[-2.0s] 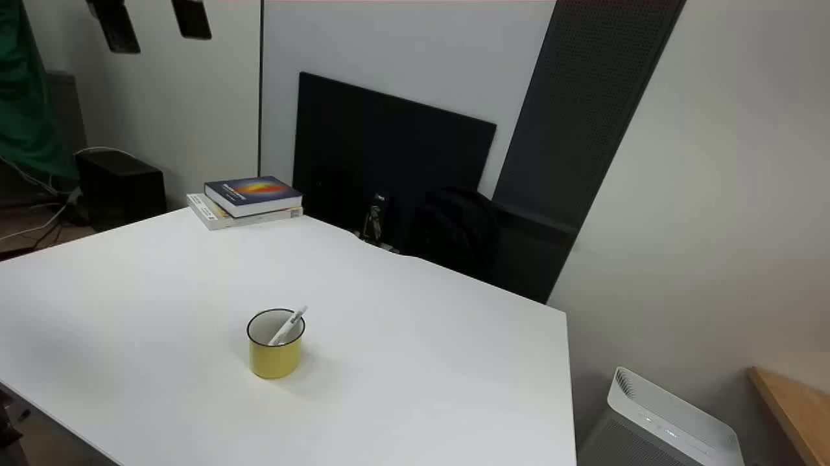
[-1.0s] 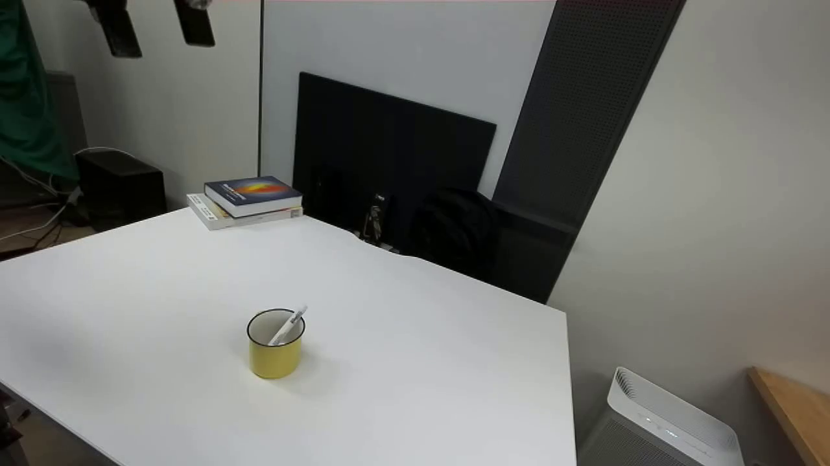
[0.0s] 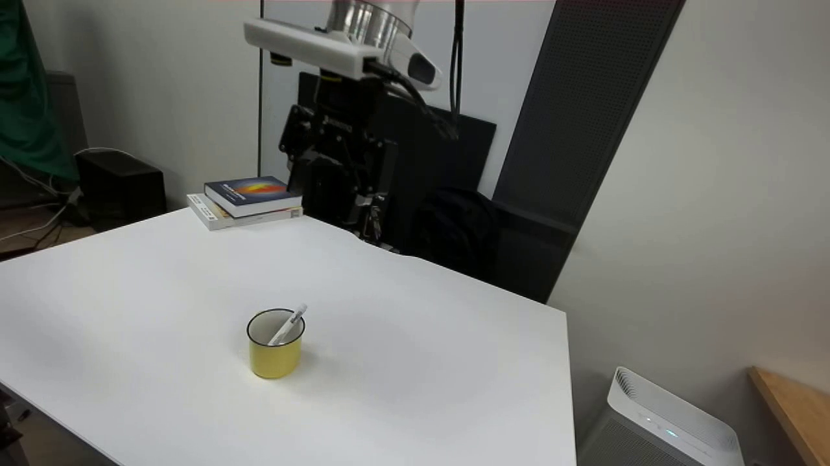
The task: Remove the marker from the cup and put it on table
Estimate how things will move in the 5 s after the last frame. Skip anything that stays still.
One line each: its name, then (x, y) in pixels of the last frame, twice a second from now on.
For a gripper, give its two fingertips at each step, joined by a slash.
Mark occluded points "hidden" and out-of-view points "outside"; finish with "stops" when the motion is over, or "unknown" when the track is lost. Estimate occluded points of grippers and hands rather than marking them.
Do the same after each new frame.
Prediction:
gripper: (349, 221)/(298, 194) (358, 254)/(317, 226) (358, 273)/(321, 248) (351, 289)/(315, 265) (352, 288)/(316, 264) (349, 300)/(312, 274) (348, 321)/(314, 293) (345, 327)/(314, 298) (338, 326)/(306, 298) (333, 330)/(301, 303) (331, 328)/(297, 304)

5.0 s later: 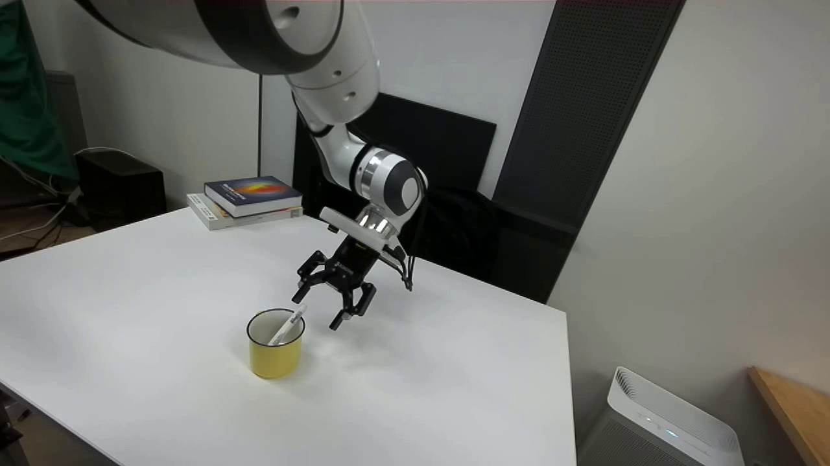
gripper: (331, 328)/(297, 304) (323, 327)/(301, 311) (314, 325)/(310, 322) (321, 327)/(310, 319) (333, 324)/(311, 307) (330, 317)/(305, 296) (322, 319)/(302, 294) (330, 324)/(316, 292) (335, 336)/(323, 299) (323, 340)/(314, 303) (314, 341)/(309, 315)

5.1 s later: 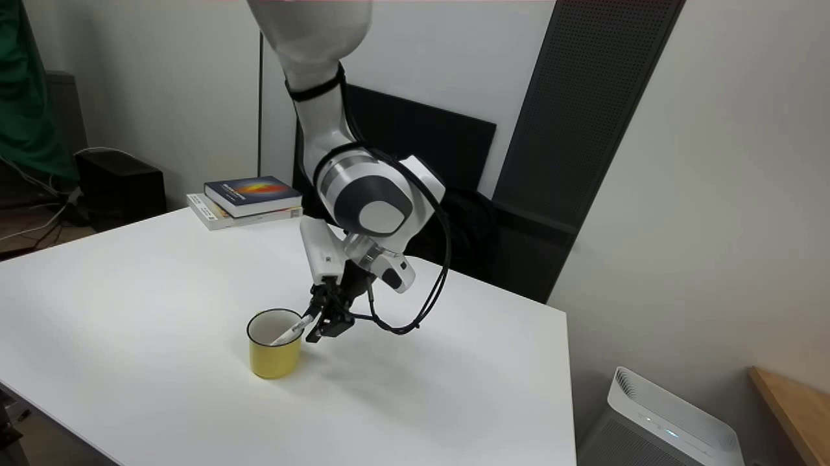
white marker with blue cap: (284, 337) (284, 339) (289, 327) (295, 314) (322, 311) (350, 308) (377, 306) (393, 335) (407, 362) (406, 380) (408, 398)
gripper: (312, 340)/(308, 320) (309, 336)/(307, 330) (310, 330)/(309, 325) (321, 305)/(319, 300) (349, 282)/(347, 278) (380, 270)/(378, 265) (404, 296)/(401, 291) (425, 333)/(424, 328) (435, 359)/(434, 354) (440, 384)/(440, 378) (452, 405)/(452, 400)

